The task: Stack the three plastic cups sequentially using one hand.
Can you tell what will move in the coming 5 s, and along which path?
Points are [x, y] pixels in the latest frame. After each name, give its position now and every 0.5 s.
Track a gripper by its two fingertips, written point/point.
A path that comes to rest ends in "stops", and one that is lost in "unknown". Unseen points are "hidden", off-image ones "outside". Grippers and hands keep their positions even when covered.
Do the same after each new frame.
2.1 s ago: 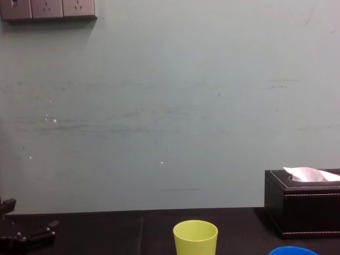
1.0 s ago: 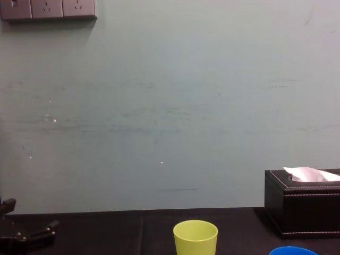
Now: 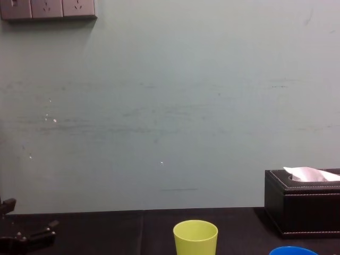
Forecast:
blue plastic cup: [293, 252] [293, 252] [294, 251] [294, 246] [294, 223] [270, 192] [236, 177] [212, 180] [201, 187] [197, 193] [195, 198]
right gripper: outside outside outside outside [275, 214]/[304, 200] [251, 191]/[280, 179] [217, 176]/[246, 164] [194, 179]/[223, 167] [183, 186]/[211, 174] [179, 193]/[207, 180] [177, 198]/[205, 185]

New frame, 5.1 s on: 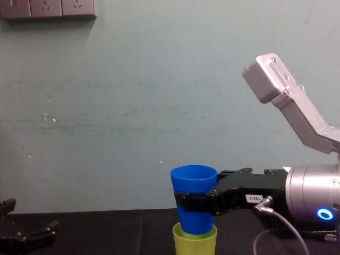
blue plastic cup: [194, 199] [193, 201] [194, 207] [193, 212] [195, 226] [195, 242] stops
right gripper: [177, 199]/[205, 186] [176, 201]/[203, 188] [176, 206]/[203, 193] [176, 212]/[203, 198] [177, 216]/[206, 199] [175, 217]/[208, 195] [185, 213]/[219, 190] [226, 215]/[255, 189] [285, 239]/[303, 206] [329, 254]/[308, 243] [319, 254]/[296, 254]

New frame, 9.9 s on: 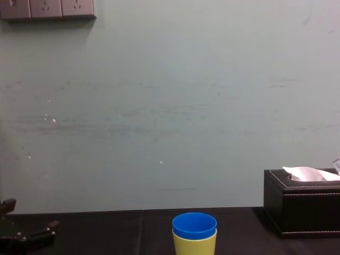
purple plastic cup: hidden hidden [223, 250] [220, 222] [216, 198] [207, 191] [205, 192] [202, 192] [200, 193] [198, 191] [197, 189]
right gripper: outside outside [211, 254]/[228, 254] [208, 220]/[226, 212] [204, 191]/[223, 176] [196, 184]/[214, 171] [193, 185]/[212, 172] [191, 185]/[209, 173] [188, 187]/[207, 174] [186, 184]/[205, 172] [186, 183]/[204, 171]

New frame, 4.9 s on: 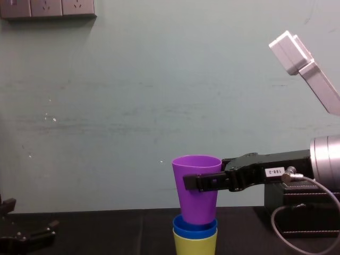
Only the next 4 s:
purple plastic cup: [198, 189] [197, 191] [196, 196] [195, 203] [195, 205] [198, 230] [197, 237] stops
right gripper: [186, 182]/[205, 171] [185, 184]/[203, 172] [184, 190]/[202, 178] [183, 197]/[202, 184] [183, 199]/[202, 186] [181, 201]/[204, 184] [186, 200]/[210, 182] [204, 201]/[227, 182] [251, 209]/[274, 189]

